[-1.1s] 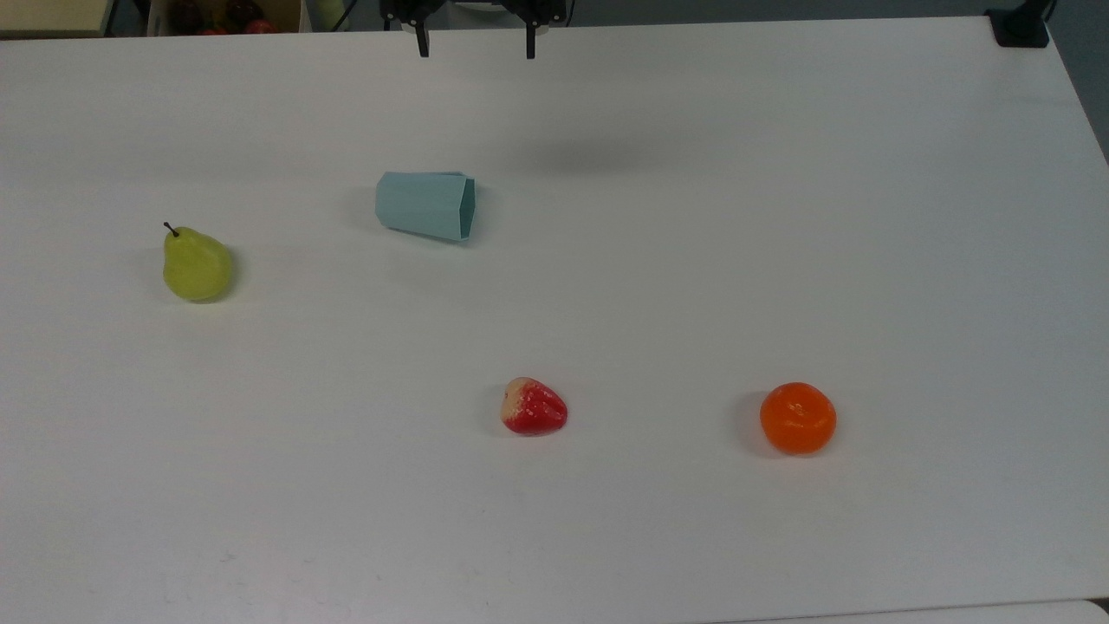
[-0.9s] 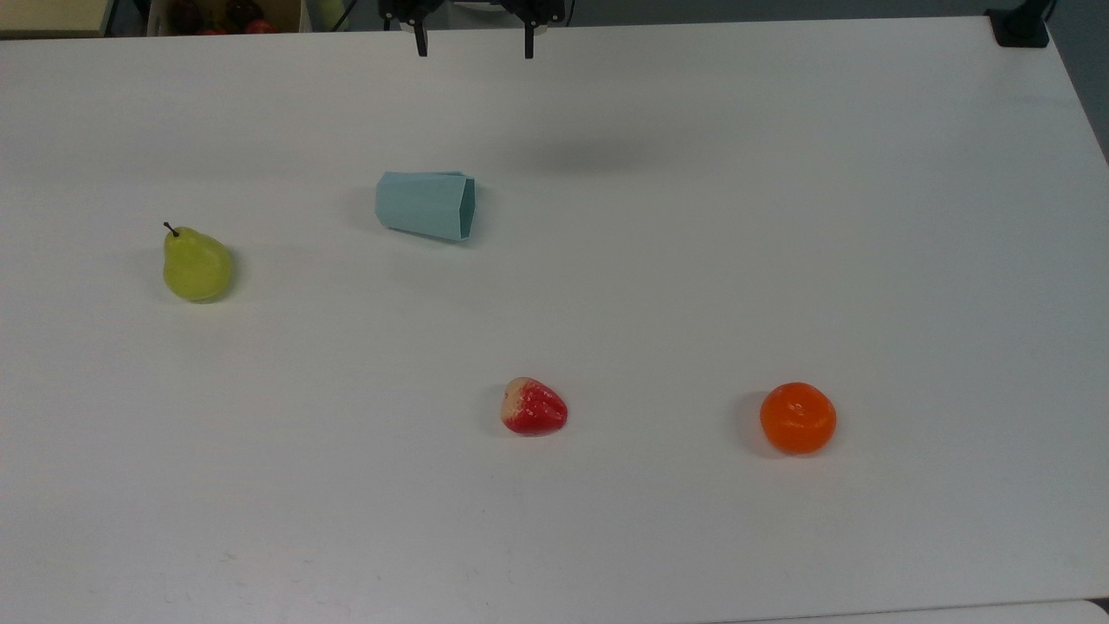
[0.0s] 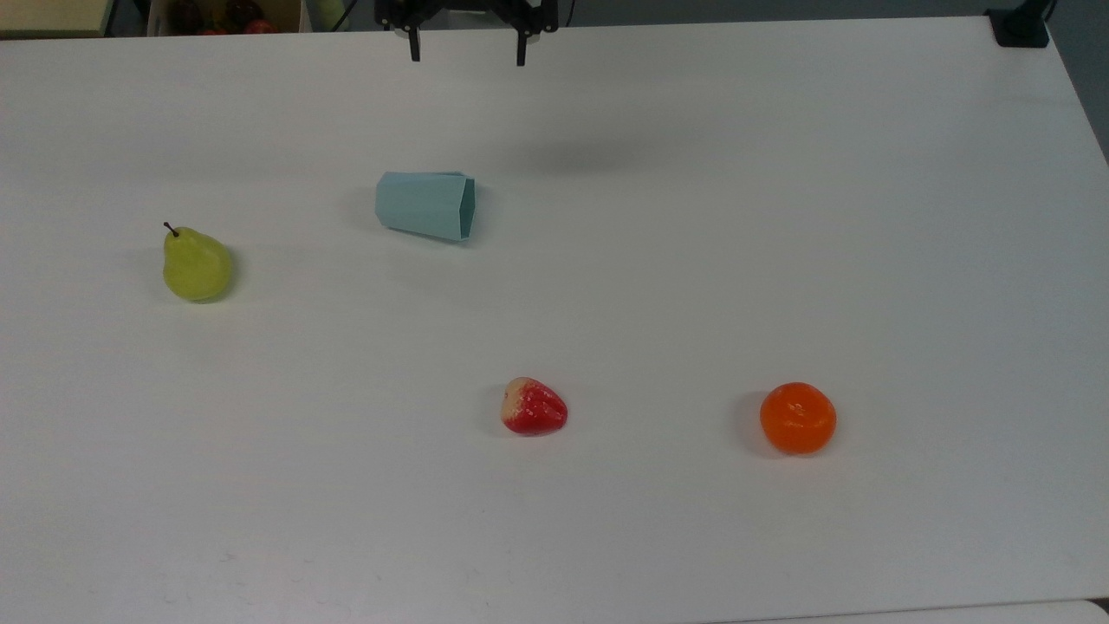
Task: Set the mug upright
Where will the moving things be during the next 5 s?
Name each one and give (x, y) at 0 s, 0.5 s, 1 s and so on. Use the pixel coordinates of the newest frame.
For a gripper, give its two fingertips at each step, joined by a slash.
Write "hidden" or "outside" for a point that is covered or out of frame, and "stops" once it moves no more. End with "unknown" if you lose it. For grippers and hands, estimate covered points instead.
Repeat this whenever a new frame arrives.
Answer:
teal faceted mug: (426, 205) (426, 205) (426, 205) (426, 205) (432, 196) (459, 184) (508, 178) (599, 211) (613, 220) stops
robot gripper: (416, 61)/(520, 64) (422, 108)/(513, 128) (440, 157)/(513, 182) (425, 179)/(485, 200) (414, 176)/(452, 190) (434, 169)/(456, 178) (477, 167)/(497, 173) (566, 221)/(583, 213) (573, 238)/(597, 226) (520, 201)/(603, 176) (437, 87)/(539, 80)

